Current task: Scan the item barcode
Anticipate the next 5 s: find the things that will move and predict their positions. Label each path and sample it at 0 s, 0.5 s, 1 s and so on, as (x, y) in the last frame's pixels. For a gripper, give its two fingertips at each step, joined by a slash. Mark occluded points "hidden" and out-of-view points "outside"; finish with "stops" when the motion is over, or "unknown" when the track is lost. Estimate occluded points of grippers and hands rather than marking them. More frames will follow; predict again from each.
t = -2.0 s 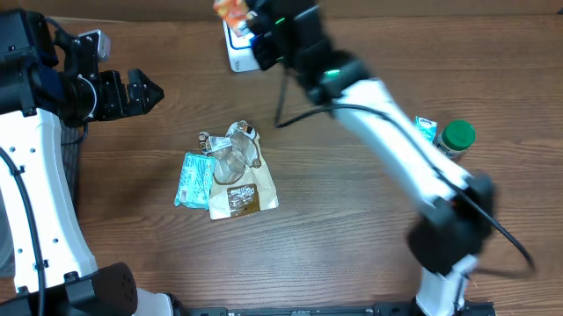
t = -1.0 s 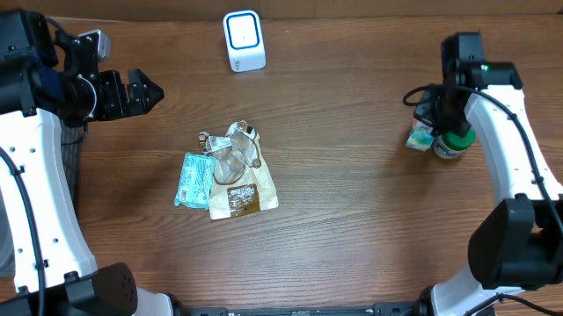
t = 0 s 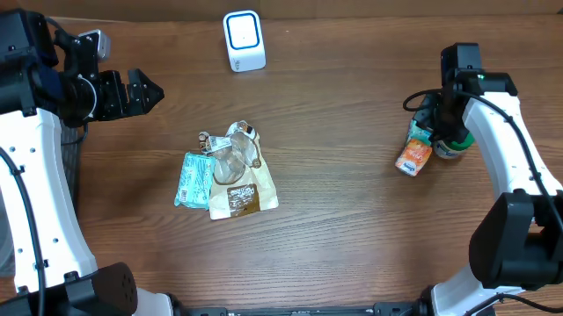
beige and brown snack pouch: (238, 171) (238, 171) (238, 171) (238, 171) (238, 171) (238, 171) (237, 173) (233, 174) (259, 167) (278, 162) (278, 162)
robot's left gripper: (110, 105)/(156, 95) (110, 105)/(156, 95) (109, 105)/(156, 95) (110, 105)/(156, 95) (109, 105)/(156, 95) (110, 105)/(156, 95) (109, 105)/(156, 95) (109, 105)/(156, 95) (113, 109)/(156, 92) (192, 109)/(192, 109) (253, 152)/(253, 152)
robot's right gripper: (424, 126)/(435, 131) (360, 125)/(371, 127) (317, 134)/(344, 134) (303, 129)/(332, 127) (281, 123)/(304, 123) (262, 145)/(283, 145) (242, 164)/(262, 162) (250, 170)/(254, 169) (280, 164)/(280, 164) (299, 157)/(299, 157) (299, 157)/(299, 157)

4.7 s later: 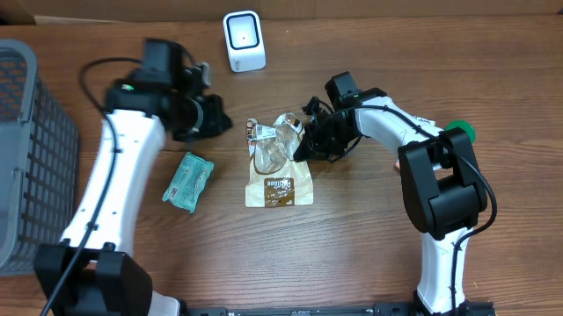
beige and brown snack pouch: (278, 162) (278, 162) (278, 162) (278, 163) (277, 165) (274, 163) (283, 159) (291, 156) (291, 160) (290, 164) hidden
robot's left gripper: (225, 125)/(225, 125) (254, 155)/(254, 155) (260, 161)/(260, 161) (263, 163)/(263, 163) (264, 163)/(264, 163) (263, 163)/(263, 163) (234, 145)/(234, 145) (168, 116)/(168, 116) (148, 115)/(152, 114) (108, 126)/(151, 110) (108, 126)/(151, 110)
robot's right gripper: (299, 157)/(299, 157) (299, 157)/(299, 157) (299, 157)/(299, 157) (290, 158)/(306, 159) (285, 165)/(295, 168) (286, 164)/(287, 165) (295, 165)/(295, 165) (299, 159)/(300, 159) (295, 161)/(295, 161) (299, 169)/(299, 169) (304, 129)/(304, 129)

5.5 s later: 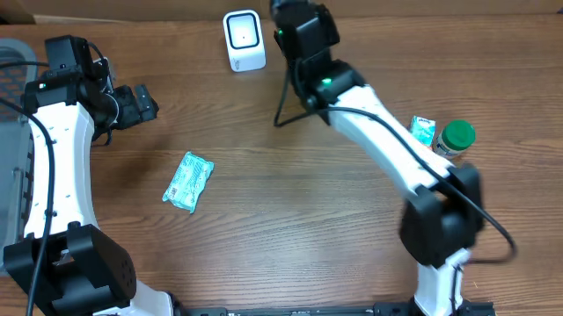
beige and brown snack pouch: hidden (268, 30) (268, 30) (270, 28) (274, 19) (290, 14) (340, 74) (391, 134) (414, 160) (420, 164) (430, 167)
robot's right gripper: (308, 13)/(309, 13) (282, 27)/(282, 27) (281, 29)/(281, 29) (282, 23)/(282, 23) (289, 22)/(289, 22) (322, 42)/(322, 42) (360, 136)/(360, 136) (405, 163)/(406, 163) (428, 157)/(430, 157) (423, 154)/(450, 155) (425, 126)/(455, 128)

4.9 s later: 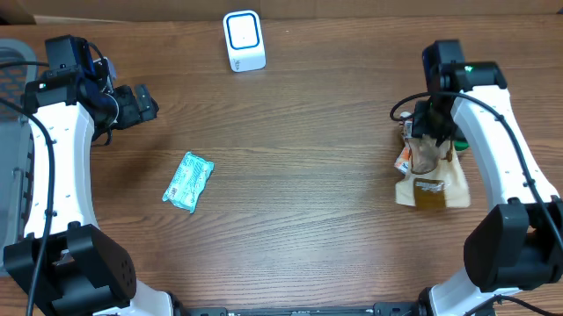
beige and brown snack pouch: (431, 162) (425, 183) stops
teal wipes packet: (188, 182) (188, 182) (188, 182) (188, 182) (188, 182) (192, 180) (198, 177) (226, 174) (244, 176) stops
robot's left gripper: (108, 126)/(151, 110) (108, 126)/(151, 110) (108, 126)/(151, 110) (108, 126)/(151, 110) (111, 122)/(152, 105) (145, 135)/(145, 135) (175, 169)/(175, 169) (222, 159)/(222, 159) (226, 136)/(227, 136) (161, 114)/(174, 107) (137, 121)/(170, 103)
robot's right gripper: (426, 134)/(454, 136) (414, 120)/(435, 123) (369, 118)/(381, 119) (357, 124)/(372, 127) (358, 127)/(373, 129) (357, 128)/(373, 131) (357, 128)/(373, 131) (357, 129)/(373, 131) (337, 121)/(351, 121) (272, 143)/(292, 133) (255, 165)/(269, 155)

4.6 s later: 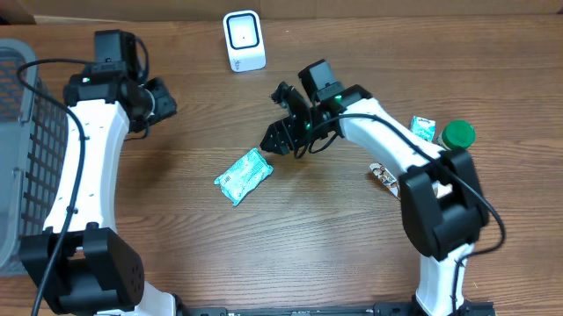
teal wipes packet: (244, 176) (242, 176) (246, 173) (262, 159) (317, 127) (327, 121) (310, 89) (288, 38) hidden (250, 11) (251, 17)
robot's left gripper: (153, 115)/(168, 107) (136, 121)/(169, 103) (134, 122)/(169, 103) (131, 125)/(171, 104) (126, 118)/(169, 102) (115, 119)/(159, 105) stops
robot's right gripper: (267, 148)/(285, 138) (253, 169)/(266, 160) (252, 173)/(255, 171) (277, 153)/(277, 153) (342, 117)/(342, 117) (349, 120)/(349, 120) (336, 119)/(336, 119) (308, 50)/(308, 50) outside (256, 15)/(256, 15) (255, 15)/(255, 15)

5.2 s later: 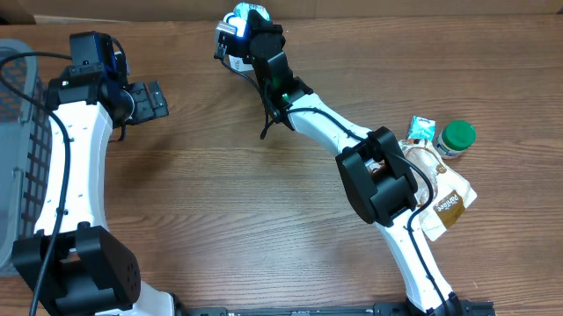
teal wipes packet: (251, 18) (265, 11) (280, 4) (351, 67) (421, 130) (428, 145) (429, 148) stops
robot's right gripper: (255, 15)/(255, 15) (256, 15)/(256, 15) (305, 2)/(305, 2) (420, 92)/(420, 92) (454, 143)/(454, 143) (448, 148)/(448, 148) (438, 145)/(450, 152) (438, 130)/(456, 140) (429, 128)/(451, 133) (427, 165)/(482, 174) (426, 169)/(481, 179)

